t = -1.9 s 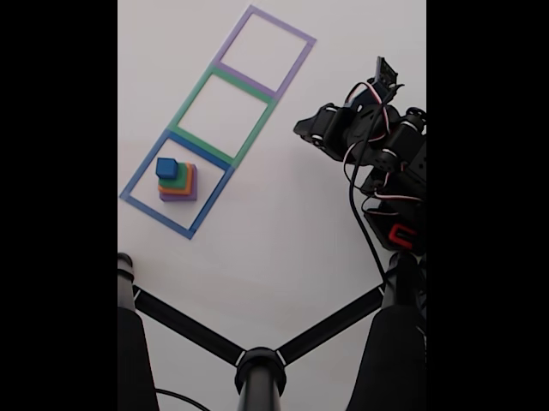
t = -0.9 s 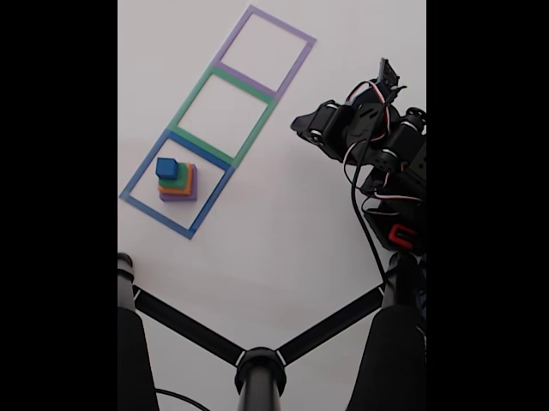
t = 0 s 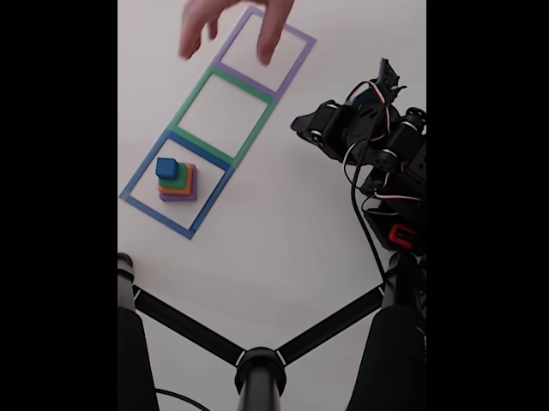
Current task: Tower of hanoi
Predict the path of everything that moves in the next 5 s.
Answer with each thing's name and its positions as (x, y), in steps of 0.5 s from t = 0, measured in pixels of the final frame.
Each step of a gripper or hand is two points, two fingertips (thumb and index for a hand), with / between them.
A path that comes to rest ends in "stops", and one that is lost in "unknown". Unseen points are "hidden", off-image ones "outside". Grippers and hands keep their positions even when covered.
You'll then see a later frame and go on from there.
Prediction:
small blue cube: (167, 169) (167, 168) (199, 113) (249, 42) (264, 15) (261, 12) stops
green block: (172, 176) (172, 176) (203, 121) (252, 51) (266, 24) (263, 21) stops
orange block: (175, 179) (174, 179) (207, 128) (252, 60) (265, 34) stops
large purple block: (178, 183) (178, 183) (209, 134) (252, 68) (264, 44) stops
human hand: (264, 63)/(186, 57) (218, 144)/(165, 145) (225, 121)/(189, 135) (260, 44)/(234, 73) (267, 9)/(234, 40) outside outside outside outside outside outside

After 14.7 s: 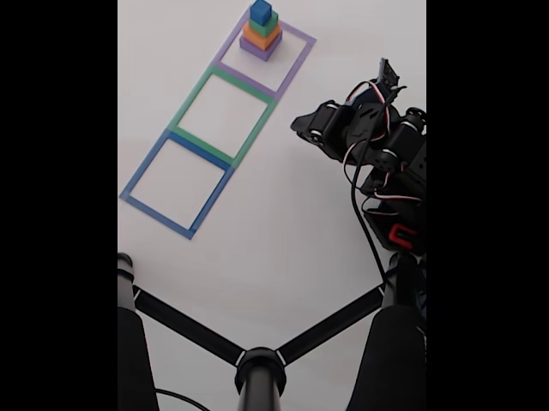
black robot gripper: (292, 127)/(297, 120) (289, 129)/(293, 122) (284, 120)/(289, 113) (273, 66)/(281, 58) (280, 31)/(289, 23) (289, 39)/(308, 25) (266, 49)/(302, 25) (252, 37)/(298, 6) (237, 34)/(283, 0) (227, 33)/(270, 0) (226, 31)/(267, 1)

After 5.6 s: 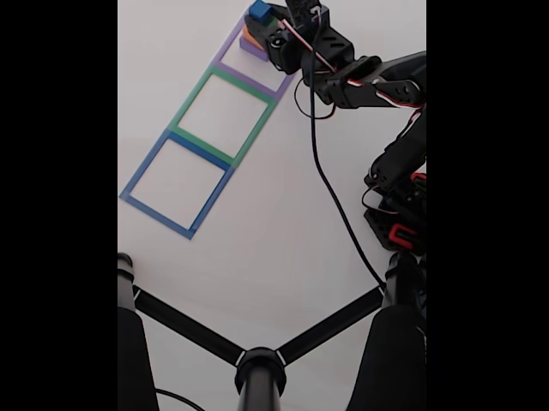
small blue cube: (260, 11) (253, 13) (265, 3) (284, 16) (275, 46) (251, 75) (226, 102) (226, 105) stops
black robot gripper: (246, 18)/(264, 4) (241, 21)/(259, 7) (255, 19)/(272, 3) (272, 33)/(288, 15) (264, 61)/(279, 43) (241, 87)/(256, 69) (217, 111)/(230, 94) (214, 116)/(229, 95) (212, 121)/(228, 97) (202, 114)/(222, 82) (248, 47)/(258, 17)

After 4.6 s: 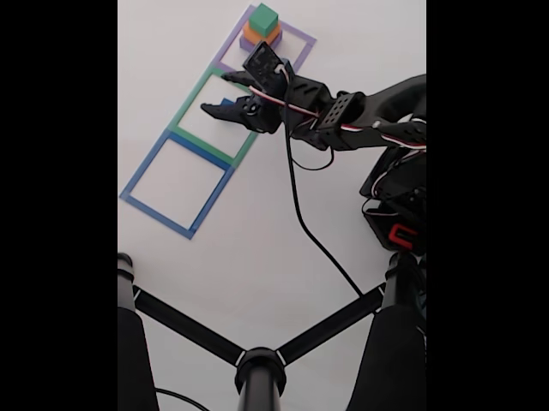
black robot gripper: (202, 106)/(221, 76) (259, 32)/(268, 3) (269, 23)/(295, 1) (269, 23)/(308, 3) (256, 34)/(296, 9) (242, 45)/(285, 16) (235, 37)/(278, 8) (239, 30)/(273, 8) (241, 28)/(269, 10) (243, 27)/(266, 11) (255, 27)/(277, 7)

